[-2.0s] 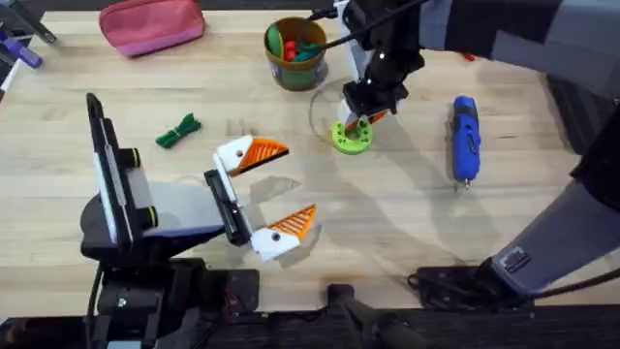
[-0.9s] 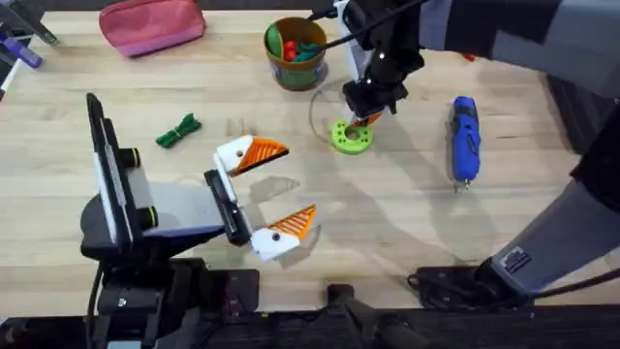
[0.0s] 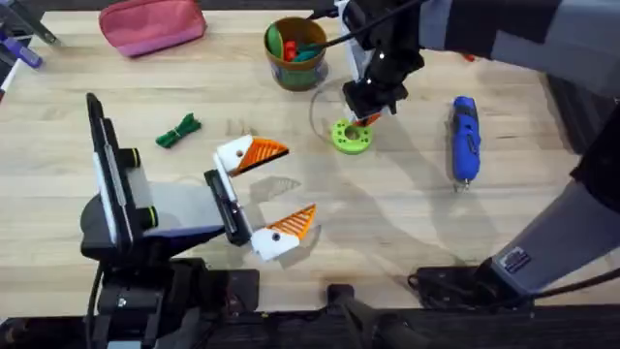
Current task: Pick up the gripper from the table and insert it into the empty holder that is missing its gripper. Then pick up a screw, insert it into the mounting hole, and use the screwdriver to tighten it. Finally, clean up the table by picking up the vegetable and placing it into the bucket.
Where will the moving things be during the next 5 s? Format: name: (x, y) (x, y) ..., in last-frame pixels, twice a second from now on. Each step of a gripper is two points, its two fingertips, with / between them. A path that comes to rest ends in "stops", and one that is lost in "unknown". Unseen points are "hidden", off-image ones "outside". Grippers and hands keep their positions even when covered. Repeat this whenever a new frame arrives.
small black screw: (354, 125) (354, 125) (354, 125) (360, 118) (363, 113) hidden hidden hidden hidden hidden hidden
right gripper: (351, 125)/(356, 124) (351, 125)/(356, 124) (351, 125)/(356, 124) (357, 117)/(362, 117) (356, 106)/(361, 107) (346, 91)/(350, 93) (328, 98)/(332, 100) (307, 125)/(311, 127) (300, 129)/(304, 131) (287, 131)/(291, 132) (263, 142)/(267, 142)

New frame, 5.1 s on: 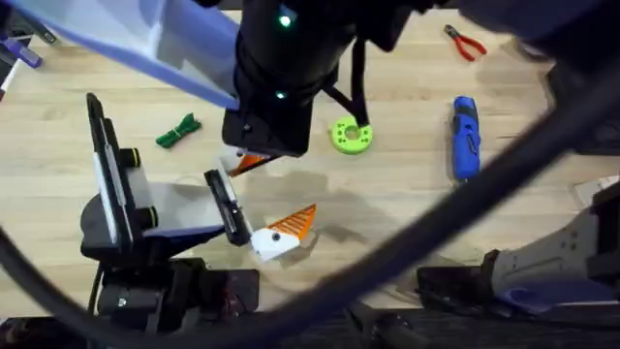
right gripper: (259, 144)/(263, 144) (254, 145)/(258, 144) (254, 147)/(258, 145) (248, 150)/(251, 148) (245, 152)/(248, 149) (242, 154)/(244, 151) stops

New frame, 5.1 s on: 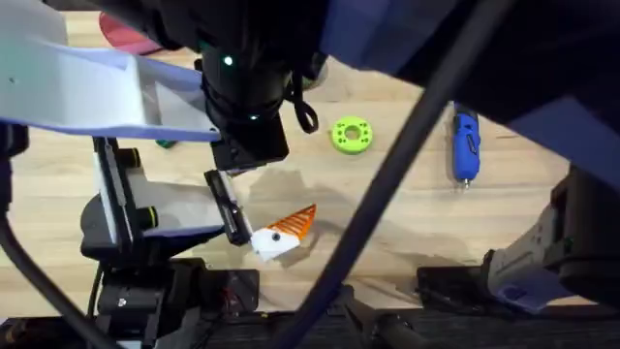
right gripper: (240, 155)/(242, 151) (240, 155)/(242, 151) (240, 155)/(242, 151) (238, 156)/(240, 152) (238, 156)/(240, 153) (239, 155)/(240, 151) (239, 154)/(241, 150) (239, 154)/(241, 150) (239, 155)/(241, 151) (240, 161)/(240, 148) (248, 176)/(244, 126)

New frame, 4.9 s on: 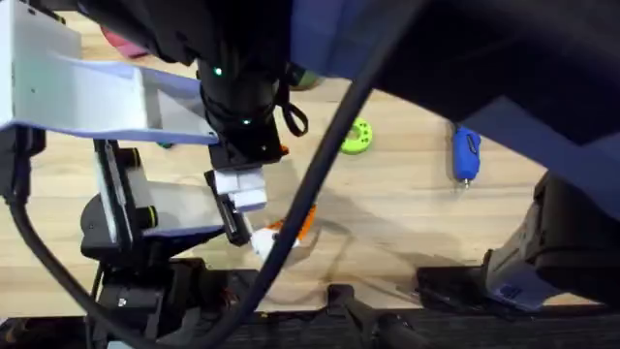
small black screw: hidden hidden (239, 153) (239, 153) (239, 153) (239, 153) (239, 153) (240, 155) (241, 156) (251, 180) (251, 180)
left gripper: (289, 150)/(316, 204) (289, 150)/(316, 204) (289, 150)/(316, 205) (289, 150)/(316, 205) (289, 150)/(316, 205) (289, 150)/(316, 205) (289, 150)/(316, 205) (290, 152)/(315, 203) (291, 153)/(314, 201) (301, 174)/(302, 176) (301, 174)/(302, 176)
right gripper: (245, 182)/(236, 133) (261, 153)/(276, 99) (277, 124)/(316, 65) (380, 115)/(440, 99) (430, 120)/(489, 118) (433, 120)/(493, 119) stops

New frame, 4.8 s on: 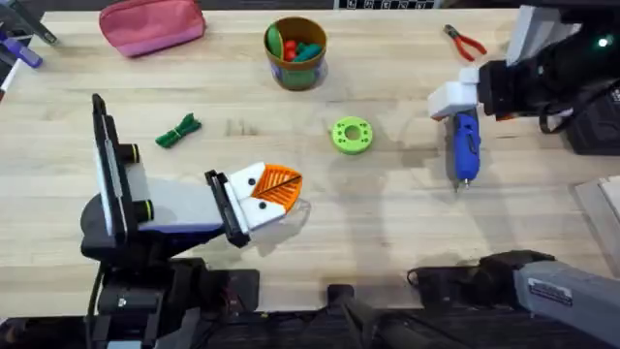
blue electric screwdriver: (466, 141) (466, 141) (466, 141) (466, 141) (466, 141) (466, 141) (466, 141) (466, 140) (470, 137) (483, 109) (471, 29)
right gripper: (435, 119)/(496, 119) (436, 118)/(497, 119) (441, 108)/(499, 114) (449, 111)/(505, 119) (448, 122)/(500, 130) (444, 125)/(495, 131) (443, 128)/(489, 131) (445, 133)/(481, 135) (456, 129)/(482, 133) (470, 97)/(498, 104) outside

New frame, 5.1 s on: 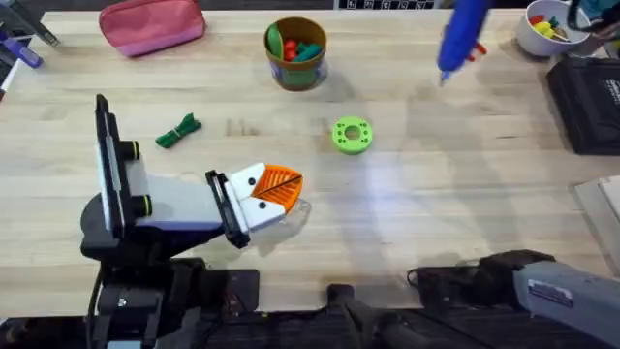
blue electric screwdriver: (467, 14) (378, 0) (339, 10) (299, 19) (260, 48) (221, 81) (212, 80) (205, 79) (204, 83) stops
right gripper: outside outside outside outside outside (202, 83)/(219, 41) (193, 93)/(208, 48) (186, 98)/(201, 51) (189, 106)/(201, 57) stops

